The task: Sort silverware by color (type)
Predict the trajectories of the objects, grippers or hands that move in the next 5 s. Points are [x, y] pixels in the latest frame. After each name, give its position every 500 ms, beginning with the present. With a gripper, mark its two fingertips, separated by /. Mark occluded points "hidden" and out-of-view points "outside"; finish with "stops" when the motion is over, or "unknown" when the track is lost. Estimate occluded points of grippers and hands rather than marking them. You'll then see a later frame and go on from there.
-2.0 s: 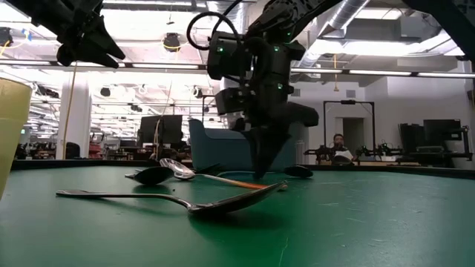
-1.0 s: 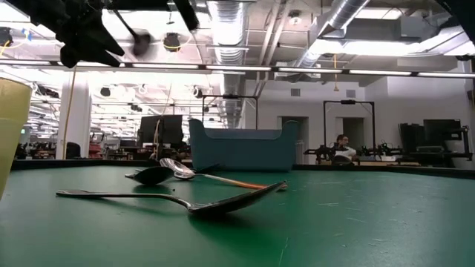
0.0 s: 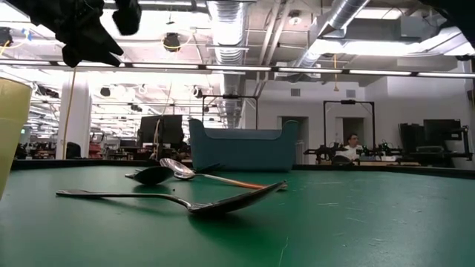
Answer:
robot's right gripper: outside outside outside outside outside outside outside [186, 29]/[187, 33] [272, 23]/[271, 24] [326, 8]/[325, 9] [267, 72]/[267, 74]

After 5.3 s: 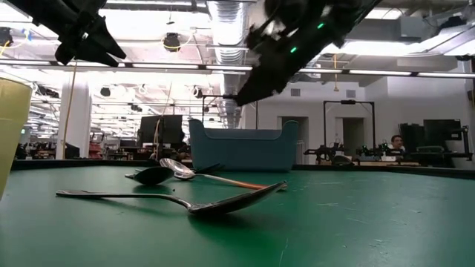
black plastic utensil: [208, 169] [208, 169] [208, 169] [208, 169] [208, 169] [208, 169] [208, 169] [207, 167] [218, 122] [228, 78] [245, 101]
robot's right gripper: [232, 102]/[235, 104] [196, 125]/[201, 126] [205, 151]/[209, 150] [219, 160]/[221, 157] [221, 162]/[219, 157] [222, 181]/[220, 175] [229, 185]/[229, 184] [223, 171]/[223, 171] [209, 103]/[209, 103] [234, 64]/[235, 64] [260, 97]/[260, 97]

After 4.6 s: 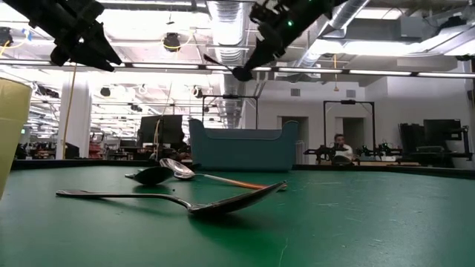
black plastic utensil: [230, 69] [249, 109] hidden hidden hidden hidden hidden hidden hidden hidden hidden
robot's right gripper: [241, 70]/[241, 70] [261, 107]/[261, 107] [258, 140]/[258, 140] [260, 154]/[260, 154] [259, 152]/[259, 152] [257, 152]/[257, 151] [252, 136]/[252, 135] [236, 71]/[237, 72] [243, 10]/[243, 15] outside outside/[98, 11]

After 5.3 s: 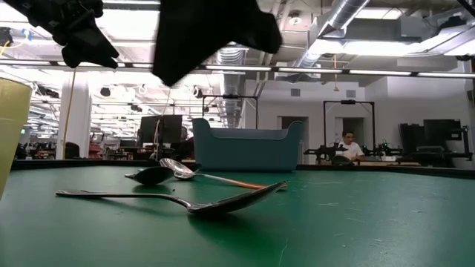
large metal spoon: [182, 200] [182, 200] [182, 200] [184, 200] [193, 196] [193, 187] [191, 147] [196, 108] [206, 110] [218, 106] [232, 102]
robot's right gripper: [155, 80]/[166, 87] [148, 112]/[176, 125] [134, 132]/[173, 143] [128, 222]/[173, 216] [172, 233]/[175, 232] [159, 202]/[160, 202] [156, 154]/[156, 154] [176, 110]/[177, 110] [194, 110]/[194, 110] [212, 117]/[212, 117] [226, 103]/[226, 103]

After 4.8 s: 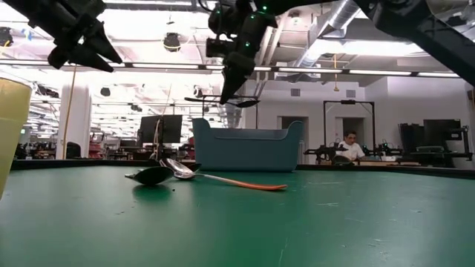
large metal spoon: [226, 102] [238, 111] [249, 128] hidden hidden hidden hidden hidden hidden hidden hidden
robot's right gripper: [221, 104]/[221, 104] [234, 110]/[234, 110] [237, 131]/[237, 131] [243, 149]/[243, 149] [247, 164]/[247, 164] [246, 164]/[247, 163] [243, 132]/[244, 133] [243, 76]/[246, 79] [240, 45]/[243, 51] [210, 29]/[219, 36] [203, 121]/[212, 123]

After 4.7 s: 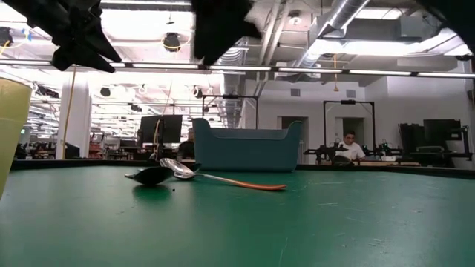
robot's right gripper: [197, 63]/[207, 69] [203, 140]/[212, 140] [190, 103]/[196, 106] outside outside [318, 19]/[320, 30] [291, 87]/[295, 98] [231, 114]/[236, 126] [205, 135]/[210, 137] [202, 142]/[214, 148] [197, 138]/[214, 145]

